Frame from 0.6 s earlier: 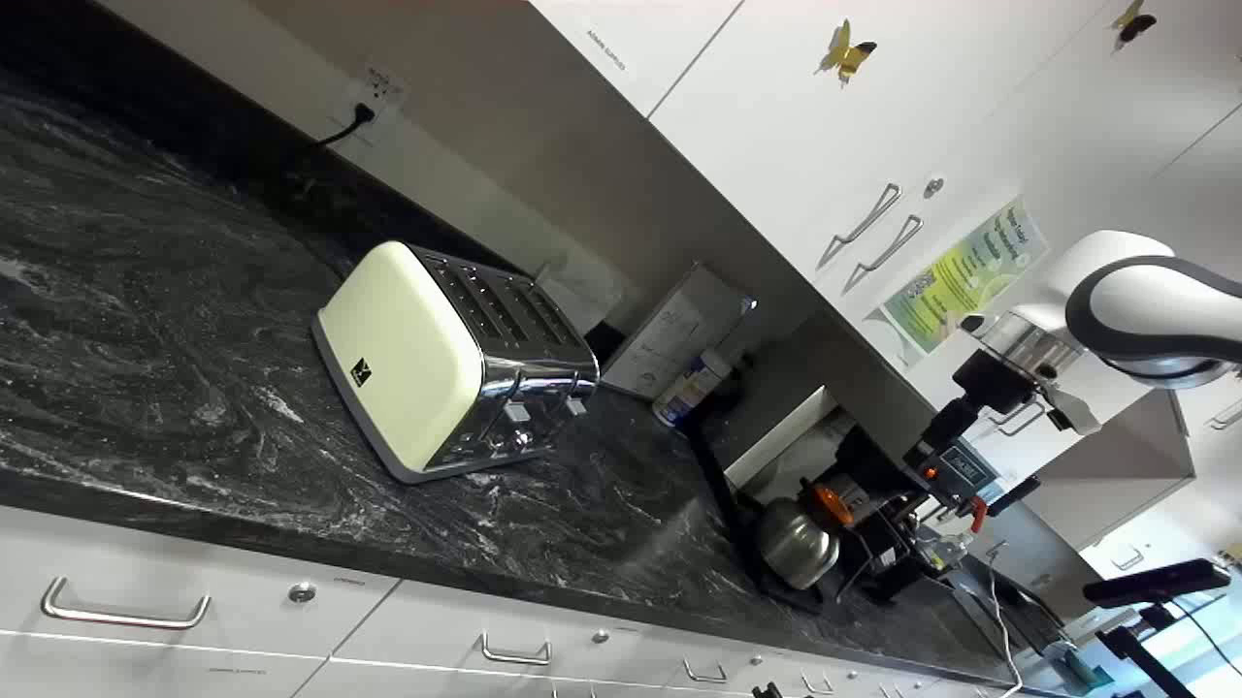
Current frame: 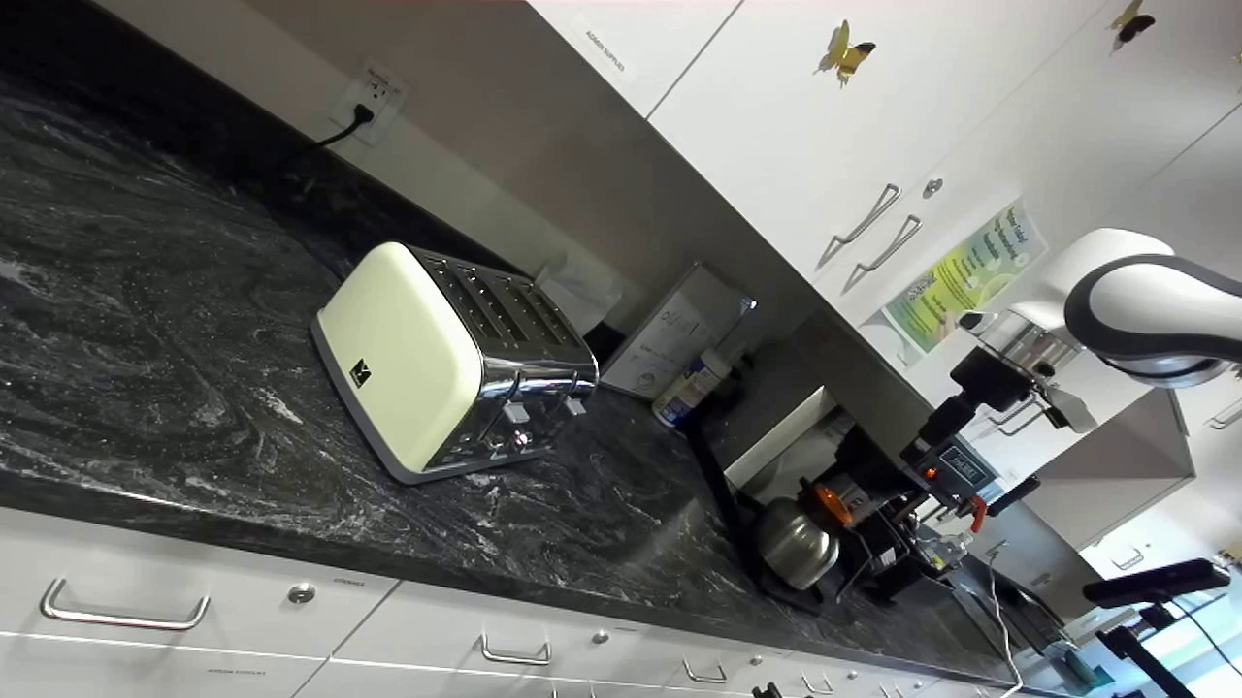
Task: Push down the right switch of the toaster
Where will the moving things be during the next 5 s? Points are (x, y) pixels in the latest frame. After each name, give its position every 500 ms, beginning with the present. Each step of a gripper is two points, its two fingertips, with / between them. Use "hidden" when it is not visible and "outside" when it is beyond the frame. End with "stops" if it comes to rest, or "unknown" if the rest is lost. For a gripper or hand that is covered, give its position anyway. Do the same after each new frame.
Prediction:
gripper: (916, 450)/(906, 460) (856, 398)/(847, 406) (793, 373)/(777, 372) (738, 375)/(715, 374) (732, 374)/(709, 373) (707, 365)/(687, 363) (667, 369)/(664, 369) (634, 384)/(634, 384) (607, 402)/(607, 402) (587, 403)/(587, 403) (577, 411)/(577, 411)

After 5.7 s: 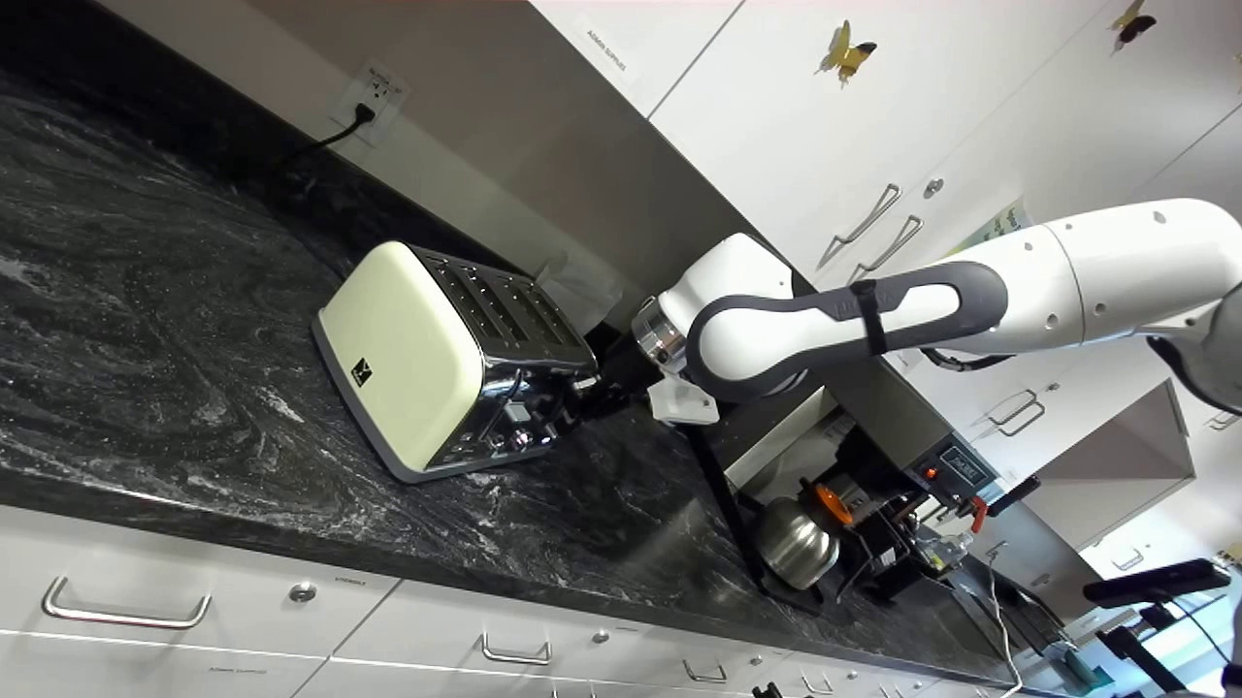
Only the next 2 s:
gripper: (560, 430)/(560, 430) (560, 431)/(560, 431) (557, 433)/(557, 433) (584, 396)/(584, 396) (663, 382)/(663, 381)

